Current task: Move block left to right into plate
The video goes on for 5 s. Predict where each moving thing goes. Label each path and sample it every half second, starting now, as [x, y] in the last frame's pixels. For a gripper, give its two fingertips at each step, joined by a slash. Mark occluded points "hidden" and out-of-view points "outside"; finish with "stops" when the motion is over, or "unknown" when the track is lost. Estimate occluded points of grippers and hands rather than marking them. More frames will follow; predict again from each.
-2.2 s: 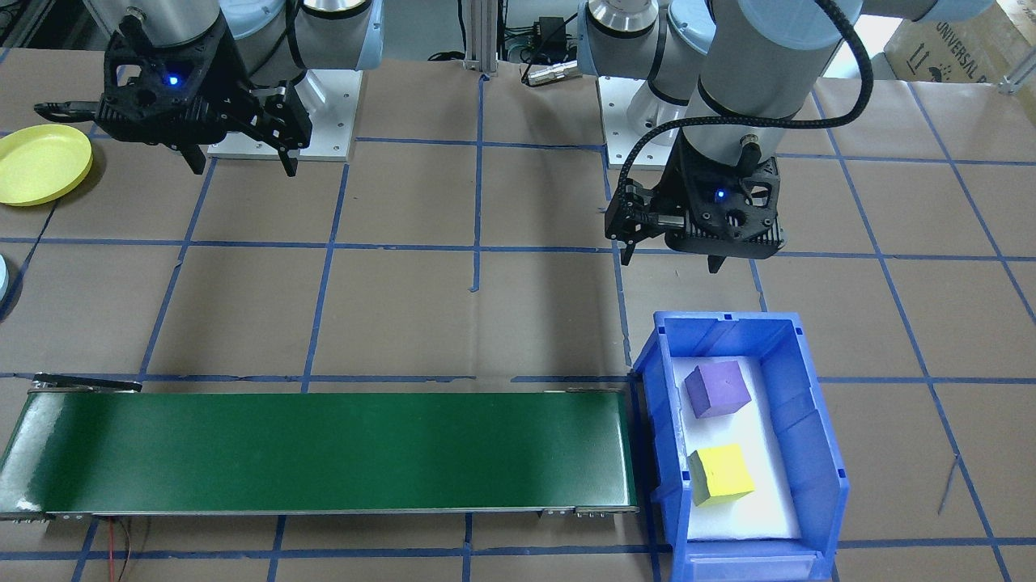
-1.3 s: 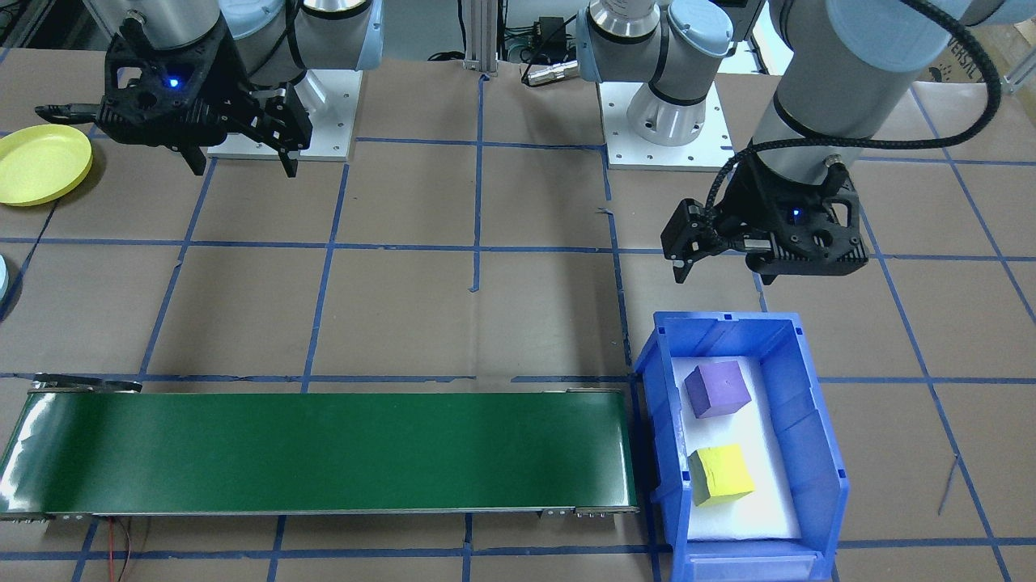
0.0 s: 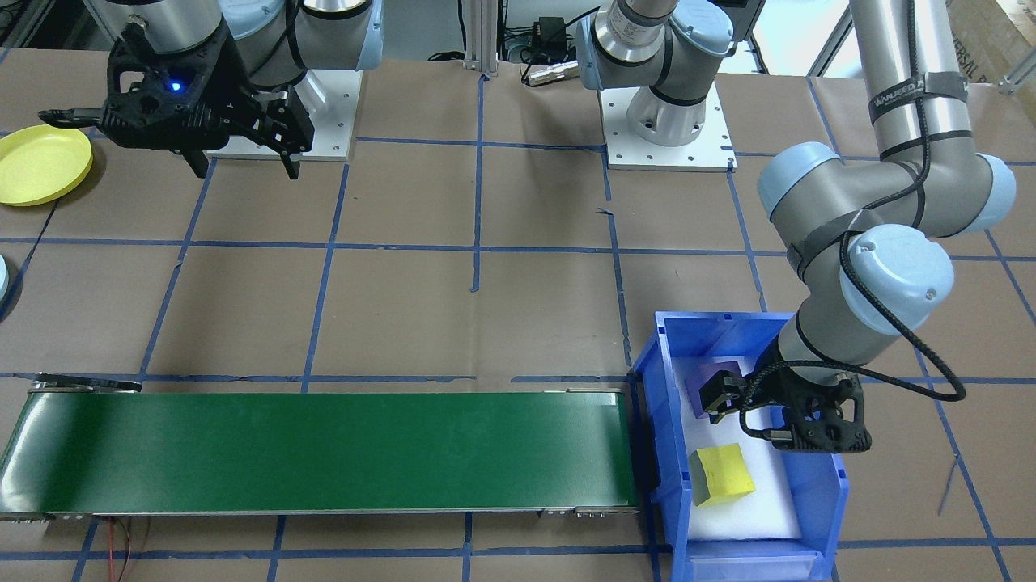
purple block: [717, 388] [717, 388] [717, 388] [726, 387] [739, 386] [752, 385] [696, 408] [623, 437] [582, 452] [554, 456] [529, 456]
right gripper: [712, 419]/[777, 433] [706, 412]/[765, 423] [700, 405]/[753, 412] [703, 398]/[761, 400] [712, 390]/[777, 386] [720, 383]/[793, 373] [667, 405]/[733, 400] [598, 433]/[655, 438] [576, 436]/[638, 445] [633, 447]/[702, 452] [730, 467]/[803, 464]

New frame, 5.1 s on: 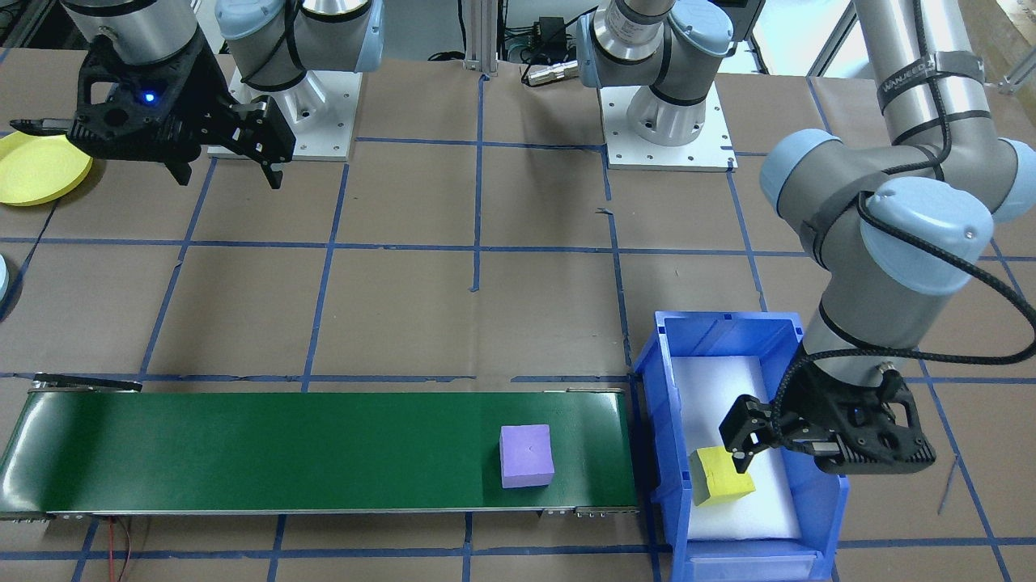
purple block: [526, 456] [499, 456] [472, 456] [445, 456] [418, 456] [392, 456] [365, 457] [338, 457] [310, 458] [282, 458] [253, 458]
yellow block: [722, 474] [722, 474] [722, 474] [722, 474] [722, 474] [707, 462] [684, 444] [661, 426] [614, 421] [582, 431] [562, 448]
left gripper: [183, 184]/[275, 188] [124, 246]/[217, 249] [78, 297]/[167, 298] [45, 340]/[125, 337] [11, 383]/[82, 377] [6, 402]/[74, 393] [16, 409]/[83, 397] [25, 416]/[92, 402] stops
right gripper: [740, 469]/[814, 466] [730, 497]/[797, 500] [721, 506]/[783, 511] [713, 501]/[771, 504] [705, 495]/[758, 496] [690, 479]/[744, 476] [671, 459]/[728, 451] [652, 438]/[712, 426] [605, 433]/[659, 429] [596, 419]/[657, 421] [614, 397]/[694, 403]

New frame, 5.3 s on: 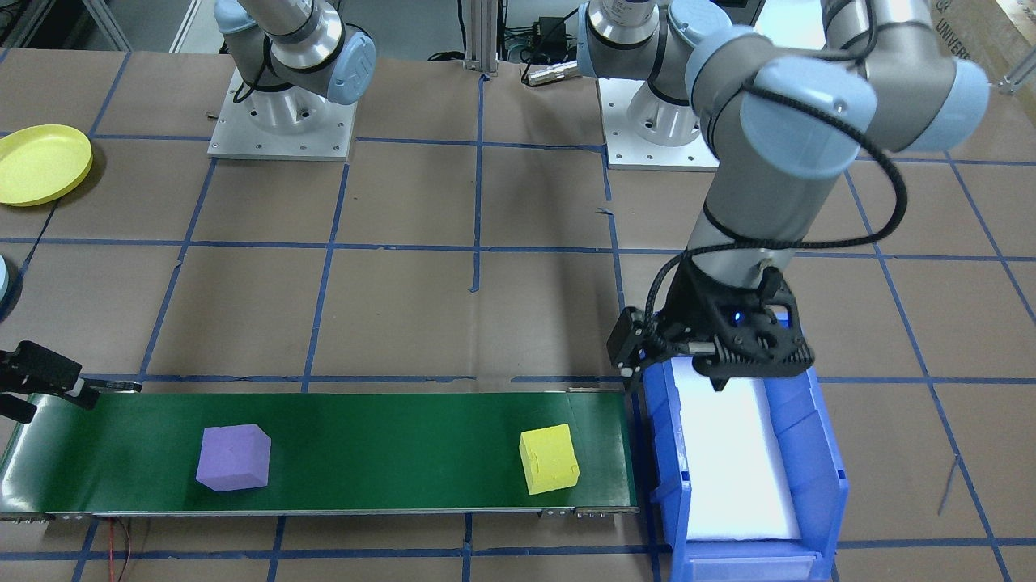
purple block: [233, 458] [205, 458] [177, 458] [149, 458] [120, 458] [90, 458] [61, 459] [42, 459] hidden hidden hidden
yellow block: [549, 459] [522, 459] [495, 459] [468, 459] [439, 459] [411, 459] [383, 459] [357, 459] [332, 459] [305, 459] [277, 459]
left gripper: [26, 420]/[91, 407] [20, 422]/[86, 409] [13, 424]/[81, 410] [11, 430]/[80, 416] [15, 443]/[86, 430] [14, 451]/[83, 444] [12, 456]/[76, 458] [10, 459]/[71, 467] outside outside outside
right gripper: [626, 382]/[719, 390] [644, 332]/[735, 336] [661, 283]/[751, 283] [672, 254]/[761, 251] [673, 255]/[761, 252] [670, 254]/[758, 251] [665, 253]/[754, 250] [662, 252]/[750, 249] [661, 251]/[748, 249] [659, 237]/[747, 236] [660, 230]/[747, 228]

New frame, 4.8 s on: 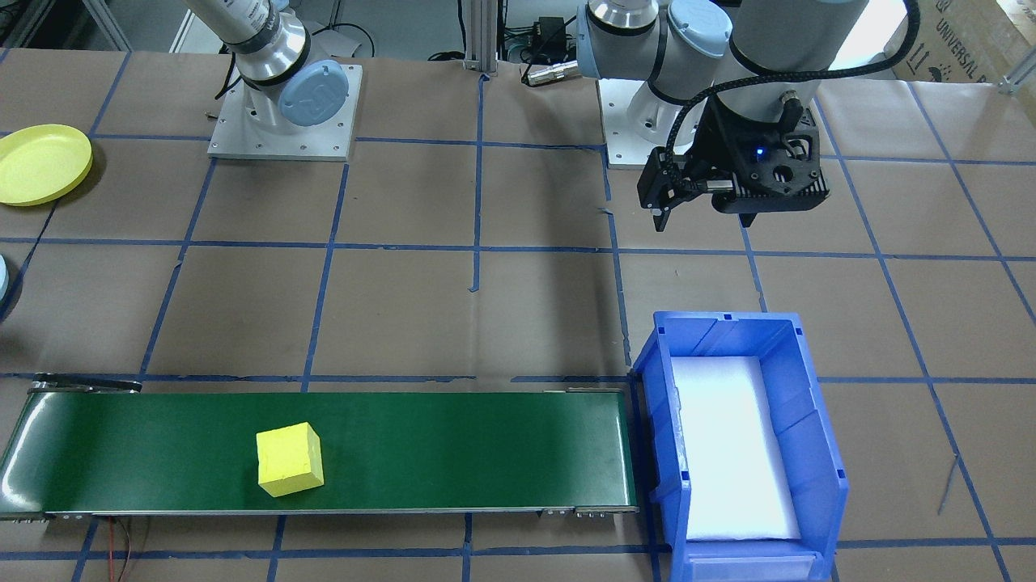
yellow block: [290, 459] [262, 459] [234, 459] [206, 459] [178, 459] [151, 459] [125, 460] [100, 460] [75, 454] [51, 440] [26, 426]
left gripper: outside outside outside outside outside [0, 438]/[73, 430] [8, 448]/[82, 439] [19, 460]/[94, 450] [20, 457]/[89, 450] [12, 440]/[66, 439] [3, 422]/[43, 428]

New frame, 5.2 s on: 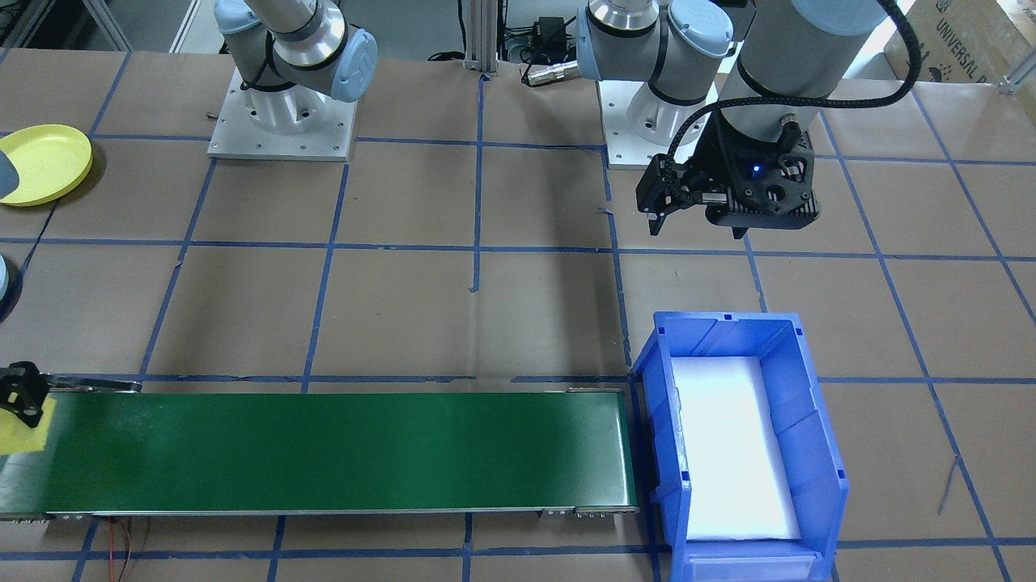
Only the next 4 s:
yellow block: [16, 420] [9, 318] [2, 216] [6, 180] [14, 175] [23, 169] [24, 168] hidden hidden
left gripper: [0, 415]/[34, 424] outside outside outside outside outside [0, 252]/[42, 255] [29, 242]/[97, 246] [52, 234]/[141, 239]

